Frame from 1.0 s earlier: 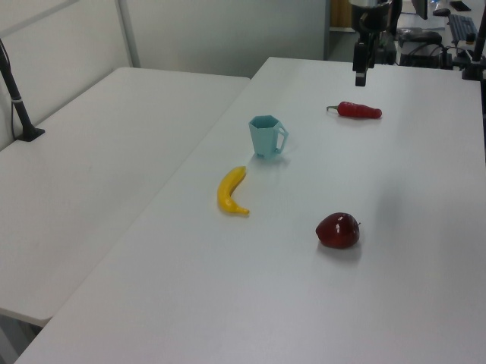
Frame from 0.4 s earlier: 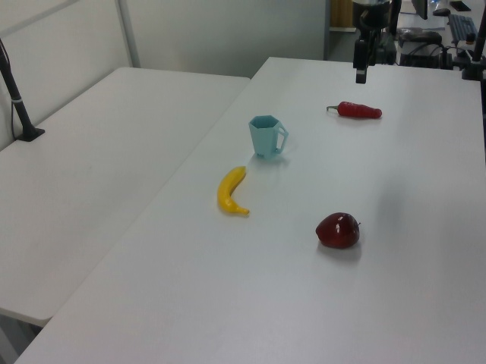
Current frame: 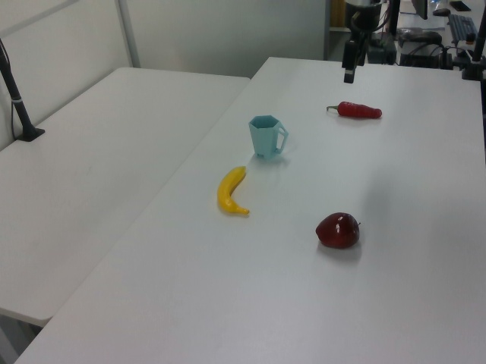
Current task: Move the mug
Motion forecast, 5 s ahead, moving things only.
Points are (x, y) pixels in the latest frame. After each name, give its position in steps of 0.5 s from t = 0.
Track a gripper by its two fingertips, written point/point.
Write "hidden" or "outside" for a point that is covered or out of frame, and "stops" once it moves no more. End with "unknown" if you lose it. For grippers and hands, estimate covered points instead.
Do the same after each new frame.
light blue hexagonal mug: (267, 136) (267, 136) (267, 136) (267, 136) (266, 136) (265, 136) (267, 120) (309, 111) (339, 140) (343, 152) (346, 154)
gripper: (358, 66)/(348, 82) (319, 86)/(308, 101) (292, 113)/(279, 129) (293, 131)/(279, 145) (286, 138)/(277, 147) (283, 141)/(279, 145) (284, 125)/(280, 129) (324, 114)/(321, 118) (361, 144)/(358, 149) (361, 154)/(359, 160) (372, 151)/(366, 166)

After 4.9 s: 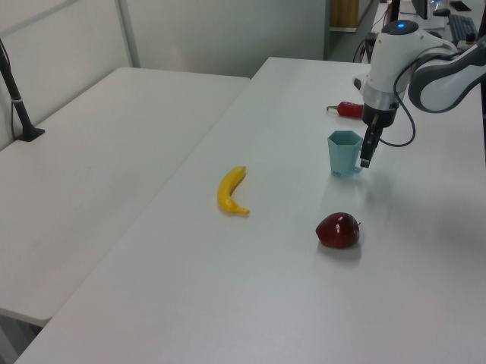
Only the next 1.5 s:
gripper: (370, 152)/(364, 166) (378, 118)/(370, 140) (375, 68)/(367, 88) (384, 43)/(376, 59)

